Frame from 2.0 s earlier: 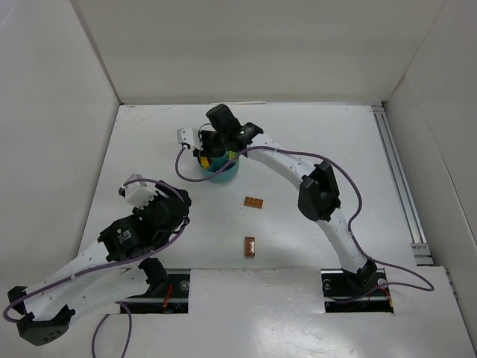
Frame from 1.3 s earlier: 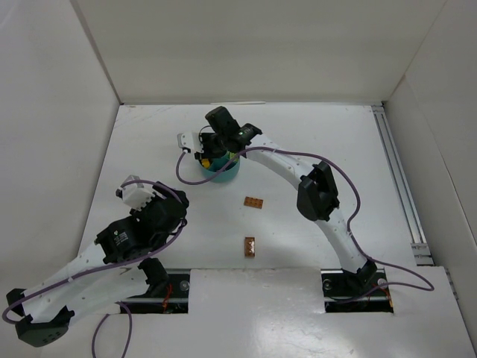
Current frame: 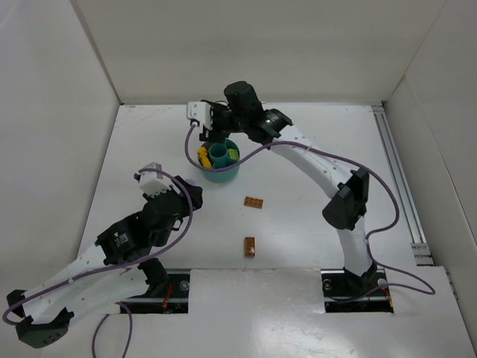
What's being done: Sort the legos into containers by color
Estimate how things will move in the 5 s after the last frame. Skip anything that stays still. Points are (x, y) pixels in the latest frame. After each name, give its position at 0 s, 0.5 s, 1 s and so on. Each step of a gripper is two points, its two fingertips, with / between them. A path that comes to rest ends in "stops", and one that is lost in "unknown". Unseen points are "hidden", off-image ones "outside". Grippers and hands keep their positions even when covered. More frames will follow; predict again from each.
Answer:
small lavender lego brick: (190, 182) (246, 188) (257, 190) (263, 178) (271, 164) (258, 153) (231, 154) (223, 153) (225, 159) (224, 160) (225, 165)
larger purple lego piece: hidden (243, 192) (252, 194) (246, 196) (237, 198) (226, 194) hidden hidden hidden hidden hidden
robot's left gripper: (184, 195)/(200, 188) (234, 187)/(248, 199) (246, 187)/(257, 202) (245, 185)/(256, 201) (237, 188)/(250, 201) (207, 188)/(223, 185) (181, 184)/(194, 172) (178, 188)/(192, 177) (177, 189)/(191, 177) (177, 189)/(190, 178) (183, 185)/(197, 175)
robot's right gripper: (203, 135)/(204, 116) (260, 168)/(266, 151) (259, 188)/(261, 176) (252, 193)/(254, 190) (258, 182)/(260, 178) (257, 154)/(261, 146) (230, 160)/(233, 152) (220, 155)/(225, 146) (223, 166)/(227, 158) (221, 167)/(227, 156) (221, 164)/(229, 148)

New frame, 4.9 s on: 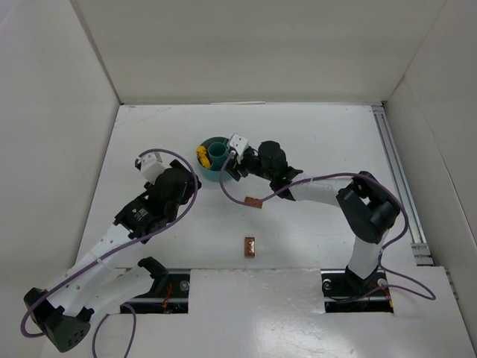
robot's left gripper: (181, 187)/(195, 176) (206, 169)/(218, 160) (223, 160)/(230, 151) (228, 160)/(237, 154) (237, 165)/(246, 163) (239, 168)/(248, 166) (237, 167)/(245, 165) (233, 164)/(241, 162) stops
robot's right gripper: (221, 166)/(229, 151) (240, 166)/(251, 144) (232, 177)/(245, 156) (225, 170)/(236, 148) (231, 173)/(236, 156) (235, 172)/(238, 159) (234, 169)/(237, 159) (230, 167)/(232, 157) (226, 178)/(232, 151) (229, 170)/(232, 158) (230, 168)/(232, 159)

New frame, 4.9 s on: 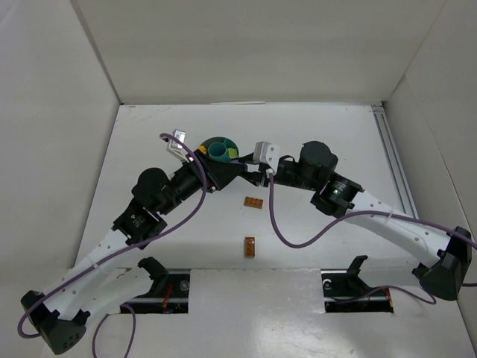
larger purple lego piece: (237, 163) (238, 166) (222, 160) hidden hidden hidden (216, 164) stops
robot's left gripper: (234, 165)/(242, 165) (217, 165)/(233, 159) (176, 176)/(196, 158) (167, 181)/(187, 163) (166, 181)/(187, 163) (167, 181)/(187, 163) (169, 181)/(191, 165) (201, 188)/(225, 182) (237, 232)/(261, 236) (241, 240)/(261, 241) (249, 245)/(257, 245)
robot's right gripper: (230, 168)/(232, 159) (228, 169)/(230, 161) (223, 169)/(225, 163) (219, 163)/(222, 157) (219, 164)/(221, 158) (219, 166)/(222, 156) (216, 168)/(223, 147) (267, 165)/(283, 144) (292, 183)/(310, 163) (296, 195)/(314, 175) (299, 194)/(317, 175)

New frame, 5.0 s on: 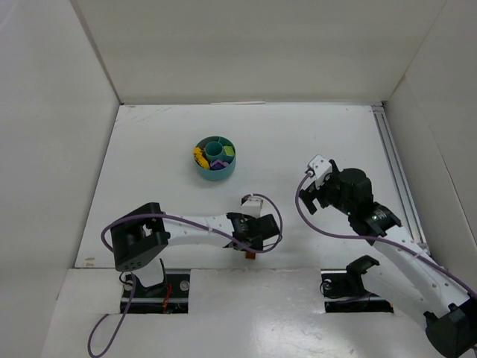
brown lego plate: (250, 249) hidden hidden hidden hidden hidden hidden (213, 153) stops
brown lego plate: hidden (253, 202) (253, 202) (253, 202) (253, 202) (253, 202) (253, 202) (253, 202) hidden hidden (244, 178)
robot's left gripper: (249, 244)/(256, 244) (241, 202)/(248, 200) (203, 138)/(210, 135) (206, 131)/(213, 129) (207, 144)/(214, 141) (200, 149)/(217, 143) (200, 151)/(226, 143) (182, 193)/(205, 181) (181, 199)/(203, 186) (178, 203)/(200, 189) (175, 201)/(196, 187)
robot's right gripper: (299, 194)/(318, 175) (304, 192)/(324, 173) (304, 188)/(324, 170) (306, 184)/(326, 167) (306, 185)/(326, 167) (302, 188)/(321, 169) (273, 200)/(281, 177) (255, 208)/(258, 187) (248, 205)/(250, 189) (248, 202)/(250, 194) (228, 164)/(230, 156)

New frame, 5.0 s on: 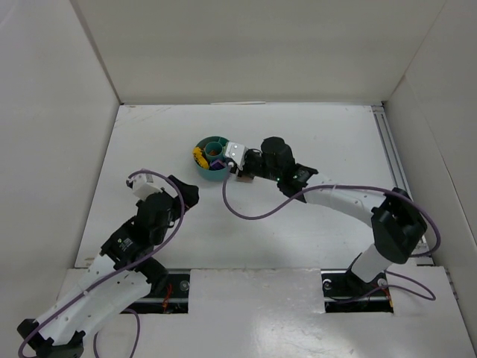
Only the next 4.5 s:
brown lego plate: (244, 178) (249, 178) hidden hidden hidden (230, 150) (211, 139) (209, 146) hidden (214, 151)
robot's right gripper: (227, 164)/(230, 156) (239, 156)/(244, 145) (247, 190)/(251, 173) (247, 187)/(251, 172) (245, 184)/(247, 177) (233, 159)/(235, 151) (208, 144)/(210, 136) (207, 151)/(209, 144) (207, 151)/(212, 134) (247, 163)/(260, 137)

